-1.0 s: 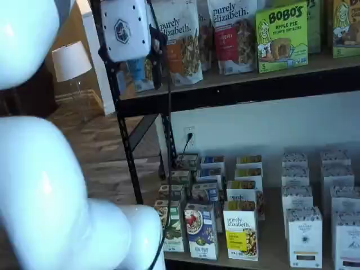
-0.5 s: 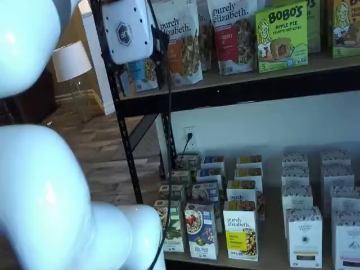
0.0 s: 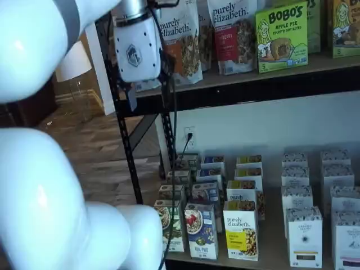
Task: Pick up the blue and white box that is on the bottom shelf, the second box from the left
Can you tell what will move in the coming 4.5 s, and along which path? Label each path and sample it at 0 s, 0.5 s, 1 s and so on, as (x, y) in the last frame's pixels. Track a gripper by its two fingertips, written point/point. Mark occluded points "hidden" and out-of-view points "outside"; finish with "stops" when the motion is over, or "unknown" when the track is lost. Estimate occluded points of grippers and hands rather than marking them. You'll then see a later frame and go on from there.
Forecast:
gripper: (134, 105)/(165, 102) (140, 130)/(169, 129) (148, 152)/(176, 152) (155, 175)/(182, 175) (160, 195)/(186, 196) (164, 205)/(189, 206) (167, 209)/(190, 210) (171, 213)/(193, 213) (173, 214)/(195, 215) (179, 216)/(201, 216)

